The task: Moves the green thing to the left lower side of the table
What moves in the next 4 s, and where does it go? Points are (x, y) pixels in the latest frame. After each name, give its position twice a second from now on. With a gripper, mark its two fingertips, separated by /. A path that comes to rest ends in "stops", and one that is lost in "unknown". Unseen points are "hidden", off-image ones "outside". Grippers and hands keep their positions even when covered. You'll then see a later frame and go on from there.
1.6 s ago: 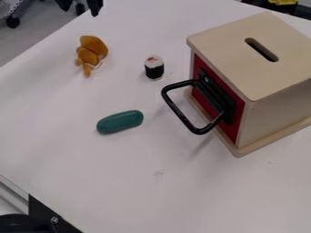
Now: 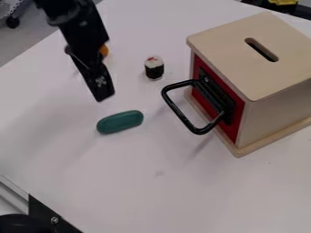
green toy cucumber: (120, 122) (120, 122) (120, 122) (113, 105) (101, 77) (49, 69) (19, 72) (21, 91) (22, 103)
black robot gripper: (106, 99)/(92, 78) (114, 114)/(103, 95) (122, 129)/(113, 112) (118, 117)/(110, 102) (106, 88)/(99, 74) (59, 76)/(41, 69) (30, 76)/(7, 74) (31, 96)/(9, 94) (32, 108)/(9, 106)

